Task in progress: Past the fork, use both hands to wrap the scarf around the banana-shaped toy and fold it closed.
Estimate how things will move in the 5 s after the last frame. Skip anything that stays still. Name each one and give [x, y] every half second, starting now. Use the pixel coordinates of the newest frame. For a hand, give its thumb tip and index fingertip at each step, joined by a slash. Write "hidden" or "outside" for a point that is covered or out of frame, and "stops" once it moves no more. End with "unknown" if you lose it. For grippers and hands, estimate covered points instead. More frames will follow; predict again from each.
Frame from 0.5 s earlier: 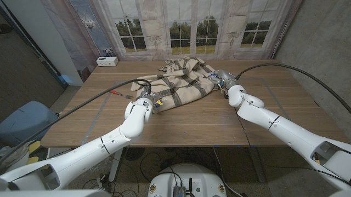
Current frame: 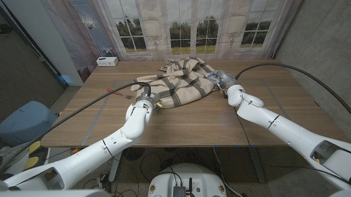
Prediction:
beige plaid scarf: [178, 83] [177, 83] [175, 83] [175, 82] [175, 81] [175, 79] [175, 77] [177, 75] [180, 73] [183, 73] [186, 74]
left robot hand: [157, 92]/[152, 88] [156, 90]/[152, 85] [155, 88]/[152, 83] [154, 85]/[152, 80] [154, 79]/[153, 73] [154, 69]/[154, 63] [159, 61]/[160, 55] [166, 54]/[168, 48] [175, 50]/[178, 44] [185, 50]/[190, 43] [194, 52]/[200, 44]
right robot hand: [207, 78]/[209, 74] [203, 83]/[204, 78] [198, 87]/[199, 81] [196, 90]/[197, 84] [195, 91]/[196, 85] [195, 91]/[196, 85] [196, 90]/[196, 84] [197, 89]/[198, 83] [198, 89]/[199, 83] [199, 90]/[199, 84] [199, 94]/[198, 87]

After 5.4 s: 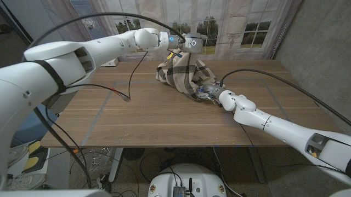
beige plaid scarf: [186, 75] [186, 75] [187, 76] [189, 80] [191, 84] stops
left robot hand: [197, 54]/[203, 46] [199, 53]/[205, 44] [201, 53]/[208, 44] [211, 61]/[219, 52] [225, 70]/[238, 67] [229, 70]/[244, 66] [226, 67]/[240, 61] [222, 64]/[236, 55] [214, 57]/[229, 45] [207, 50]/[219, 34] [200, 42]/[207, 28]
right robot hand: [197, 96]/[196, 89] [198, 97]/[197, 89] [198, 98]/[197, 90] [198, 102]/[196, 93] [196, 104]/[194, 96] [198, 100]/[194, 93] [203, 93]/[200, 86] [209, 86]/[207, 79] [212, 81]/[211, 72] [214, 77]/[213, 71] [215, 74]/[216, 68]

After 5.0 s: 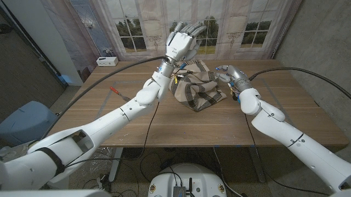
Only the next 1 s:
left robot hand: [200, 42]/[207, 28] [188, 43]/[191, 31] [176, 44]/[174, 34]
right robot hand: [215, 74]/[216, 68] [214, 71]/[215, 66] [213, 67]/[214, 63]

